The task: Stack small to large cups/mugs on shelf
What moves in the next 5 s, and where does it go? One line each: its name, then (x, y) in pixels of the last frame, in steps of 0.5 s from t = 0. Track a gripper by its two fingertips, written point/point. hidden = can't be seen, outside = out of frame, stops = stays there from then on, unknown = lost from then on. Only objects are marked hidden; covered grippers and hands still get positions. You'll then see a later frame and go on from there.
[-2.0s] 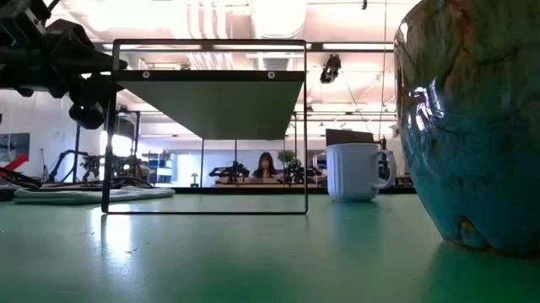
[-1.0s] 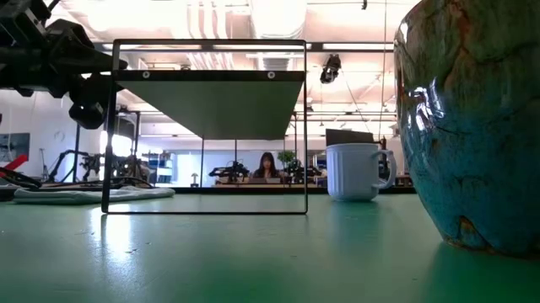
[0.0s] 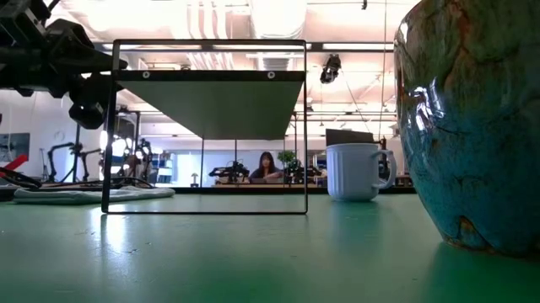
white ribbed mug: (357, 172) (357, 172) (357, 172) (359, 171) (338, 112) (302, 76) (266, 80) (251, 80) (246, 75) (246, 74) hidden
robot's left gripper: (130, 88)/(123, 76) (130, 88)/(123, 76) (130, 88)/(123, 76) (130, 88)/(123, 76) (130, 88)/(123, 76) (130, 88)/(123, 76) (130, 88)/(123, 76) (134, 27)/(128, 12) outside outside (204, 41)/(204, 41)
robot's right gripper: (405, 50)/(408, 71) (401, 87)/(415, 93) (357, 132)/(369, 135) (364, 160)/(375, 161) (356, 111)/(356, 111) (277, 69)/(277, 69) (253, 79)/(253, 79) (261, 85)/(261, 85) (252, 78)/(252, 78) stops

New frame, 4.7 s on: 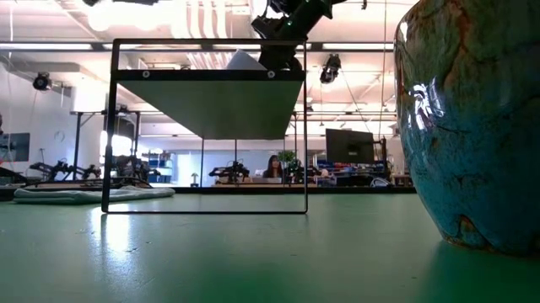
robot's left gripper: (172, 14)/(175, 13) (210, 60)/(210, 60) (223, 70)/(223, 70) (222, 89)/(222, 89) (222, 93)/(222, 93) (221, 94)/(221, 94) (220, 96)/(220, 96) (219, 96)/(219, 96) (218, 99)/(218, 99) (221, 96)/(221, 96) (213, 100)/(213, 100)
robot's right gripper: (252, 78)/(252, 78) (252, 78)/(252, 78) (251, 92)/(251, 92) (244, 88)/(246, 89) (244, 97)/(249, 101) (241, 94)/(246, 97) (240, 94)/(245, 98) (263, 88)/(268, 92) (269, 86)/(269, 86) (265, 105)/(265, 105) (261, 97)/(261, 97)

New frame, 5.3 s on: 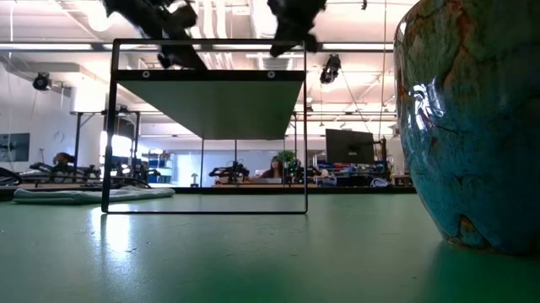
large teal and brown glazed mug: (483, 122) (483, 122) (483, 122) (483, 122) (483, 122) (483, 122) (483, 122) (483, 122) (473, 119) (423, 97) (351, 65)
robot's left gripper: (205, 67)/(205, 67) (183, 55)/(183, 55) (179, 50)/(181, 43) (179, 40)/(182, 31) (164, 30)/(164, 19) (149, 23)/(147, 11) (142, 41)/(141, 30) (140, 45)/(138, 34) (134, 50)/(132, 40) (124, 64)/(121, 56) (120, 64)/(118, 55)
robot's right gripper: (272, 57)/(272, 57) (320, 41)/(321, 41) (366, 30)/(371, 40) (427, 29)/(431, 40) outside/(469, 20) outside outside outside outside (536, 94)/(538, 95) outside

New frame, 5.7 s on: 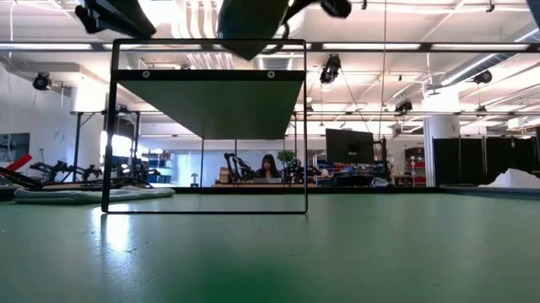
large teal and brown glazed mug: (251, 21) (243, 32) (235, 42) (227, 53) (230, 54) (234, 57) (237, 61) stops
robot's left gripper: (152, 37)/(154, 30) (164, 31)/(168, 26) (173, 45)/(175, 43) (188, 54)/(188, 54) (195, 67)/(195, 67) (203, 84)/(203, 84) (205, 84)/(205, 84) (202, 90)/(202, 90) (195, 89)/(195, 89) (193, 80)/(193, 80) (210, 62)/(210, 62)
robot's right gripper: (276, 22)/(277, 24) (238, 55)/(239, 57) (245, 58)/(247, 59) (250, 60)/(251, 61) (252, 60)/(253, 61) (264, 68)/(266, 69) (255, 66)/(263, 71) (250, 56)/(259, 62) (262, 47)/(271, 53) (267, 49)/(276, 55) (278, 64)/(278, 64)

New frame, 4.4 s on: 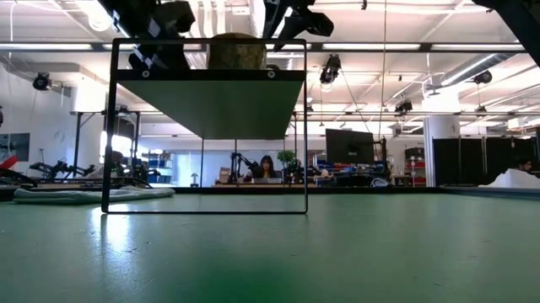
robot's left gripper: (194, 83)/(194, 83) (207, 61)/(207, 61) (211, 72)/(211, 72) (211, 77)/(211, 77) (202, 76)/(202, 76) (189, 77)/(189, 77) (178, 65)/(178, 65) (186, 70)/(186, 70) (187, 68)/(187, 68) (187, 68)/(187, 68) (184, 71)/(184, 71)
robot's right gripper: (265, 46)/(274, 52) (277, 62)/(279, 63) (272, 77)/(272, 77) (268, 74)/(268, 74) (259, 70)/(259, 70) (260, 75)/(261, 75) (274, 45)/(274, 45) (260, 23)/(261, 23) (243, 49)/(243, 50) (239, 55)/(240, 56) (238, 54)/(238, 54)

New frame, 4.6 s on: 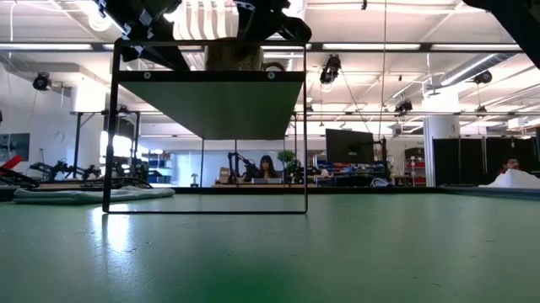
robot's left gripper: (187, 69)/(187, 69) (183, 71)/(183, 71) (167, 35)/(167, 34) (132, 22)/(128, 11) outside (32, 9)/outside outside outside outside outside outside
robot's right gripper: (240, 57)/(240, 57) (236, 49)/(237, 49) (238, 8)/(239, 8) outside outside outside outside outside outside outside outside

